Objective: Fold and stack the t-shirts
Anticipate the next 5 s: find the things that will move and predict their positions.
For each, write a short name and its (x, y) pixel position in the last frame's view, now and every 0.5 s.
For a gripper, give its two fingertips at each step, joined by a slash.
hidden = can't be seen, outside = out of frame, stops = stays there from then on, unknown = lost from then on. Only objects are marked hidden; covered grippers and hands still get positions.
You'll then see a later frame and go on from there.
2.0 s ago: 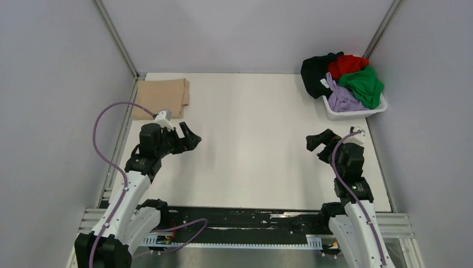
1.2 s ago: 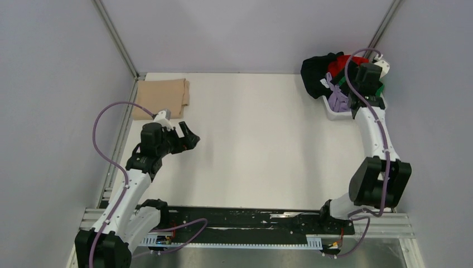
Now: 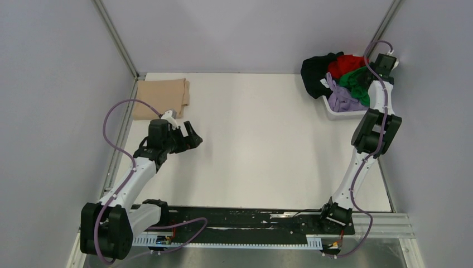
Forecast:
green t-shirt: (361, 85) (376, 70) (369, 58) (295, 75) (267, 97) (256, 120) (248, 138) (249, 138) (253, 138) (248, 143) (248, 143)
robot's left gripper: (185, 144)/(201, 139) (184, 141)/(200, 137) (182, 139)/(199, 135) (182, 140)/(199, 136) (178, 142)/(195, 136) (179, 147)/(196, 140) (182, 159)/(199, 151) (195, 160)/(211, 155) (210, 157)/(210, 157) (204, 163)/(204, 163) (202, 163)/(202, 163)
robot's right gripper: (360, 81)/(360, 82) (398, 41)/(399, 41) (415, 4)/(415, 4) (312, 14)/(313, 13) (273, 57)/(273, 57) (305, 121)/(319, 133) (277, 133)/(298, 138) (267, 145)/(287, 148) (261, 152)/(279, 153) (253, 156)/(261, 156) (271, 158)/(271, 158)

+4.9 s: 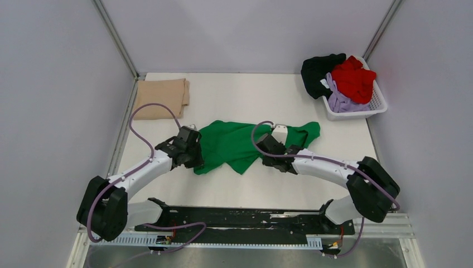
green t-shirt: (248, 144) (251, 142) (248, 119) (245, 138) (242, 151) (243, 167) (244, 167) (244, 167) (244, 166) (245, 164) (245, 162)
robot's left gripper: (203, 163)/(203, 163) (197, 140)/(197, 140) (162, 85)/(162, 85) (98, 77)/(98, 77) (132, 63)/(132, 63) (183, 100)/(195, 98) (194, 109)/(211, 103) (206, 119)/(220, 110) (212, 115)/(224, 104) (217, 108)/(228, 97) (228, 94)/(239, 84)
robot's right gripper: (268, 158)/(269, 158) (307, 140)/(307, 140) (355, 91)/(355, 92) (394, 92)/(395, 92) (361, 86)/(361, 86) (313, 109)/(321, 113) (296, 111)/(314, 120) (289, 131)/(307, 140) stops

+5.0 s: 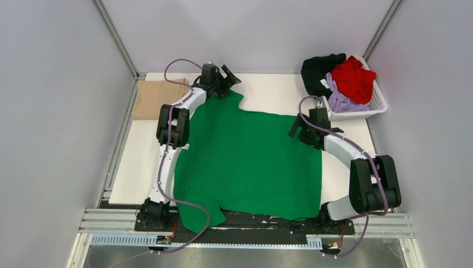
green t-shirt: (245, 161) (245, 161) (245, 161) (244, 157) (245, 142) (247, 137) stops
robot's left gripper: (229, 92)/(240, 81) (221, 93)/(236, 86) (204, 129)/(223, 125) (206, 130)/(223, 126) (204, 120)/(220, 113) (205, 116)/(221, 109) (207, 147)/(228, 146) (195, 201)/(214, 205) (198, 207)/(212, 209) (209, 208)/(210, 209) (201, 205)/(201, 205)
robot's right gripper: (290, 134)/(309, 142) (293, 132)/(312, 141) (292, 142)/(311, 151) (290, 142)/(309, 150) (290, 122)/(308, 130) (293, 118)/(311, 125) (304, 130)/(323, 142) (310, 137)/(328, 150) (312, 138)/(330, 151) (312, 140)/(330, 154) (313, 159)/(326, 174)

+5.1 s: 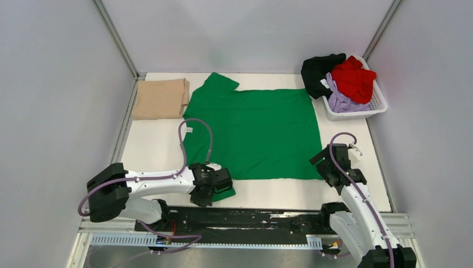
green t-shirt: (248, 135) (248, 135) (248, 135) (248, 135) (248, 133) (249, 130) (251, 124) (251, 120) stops
robot's left gripper: (201, 204)/(201, 204) (205, 201)/(205, 201) (205, 200)/(205, 200) (207, 198)/(207, 198) (213, 189)/(213, 189) (220, 161)/(220, 161) (212, 135)/(212, 135) (211, 116)/(211, 116) (212, 104)/(213, 104) (201, 96)/(217, 101) (207, 115)/(223, 112)
robot's right gripper: (313, 161)/(325, 175) (313, 170)/(321, 179) (314, 168)/(322, 179) (314, 175)/(319, 181) (316, 172)/(316, 172) (313, 159)/(313, 159) (314, 144)/(315, 144) (315, 133)/(315, 134) (314, 130)/(315, 130) (310, 117)/(327, 128) (277, 130)/(296, 135)

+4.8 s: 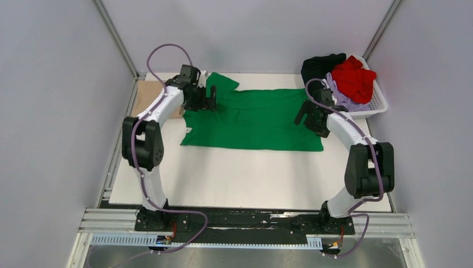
green t-shirt: (251, 118) (250, 120) (246, 141) (244, 157) (243, 159) (241, 155) (241, 153) (243, 153) (244, 153) stops
robot's left gripper: (199, 111)/(217, 111) (209, 133)/(225, 128) (207, 162)/(224, 159) (197, 185)/(215, 181) (200, 154)/(218, 149) (203, 130)/(220, 126) (198, 111)/(216, 108) (197, 104)/(214, 101) (198, 103)/(215, 99) (203, 103)/(212, 103) (210, 105)/(210, 105)
robot's right gripper: (297, 124)/(316, 134) (269, 133)/(288, 137) (268, 155)/(287, 159) (268, 176)/(289, 181) (269, 166)/(290, 171) (276, 155)/(297, 161) (276, 149)/(295, 155) (281, 150)/(300, 158) (285, 151)/(304, 160) stops

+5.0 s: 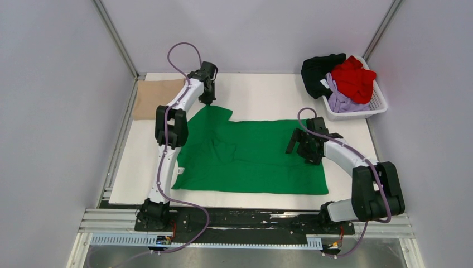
green t-shirt: (246, 155) (246, 155) (246, 155) (247, 155) (247, 155) (248, 156) (249, 159) (250, 163) (250, 166) stops
robot's left gripper: (210, 105)/(210, 105) (214, 107)/(214, 107) (216, 107)/(216, 107) (217, 111)/(217, 111) (216, 112)/(216, 112) (216, 114)/(216, 114) (210, 121)/(210, 121) (203, 128)/(203, 128) (201, 136)/(201, 136) (198, 155)/(199, 155) (185, 177)/(205, 172)
robot's right gripper: (287, 152)/(306, 161) (295, 117)/(314, 127) (300, 111)/(316, 119) (300, 116)/(315, 122) (304, 118)/(309, 120) (308, 122)/(309, 123) (311, 128)/(312, 129) (316, 134)/(317, 135) (315, 144)/(316, 144) (315, 158)/(319, 160) (310, 148)/(330, 162)

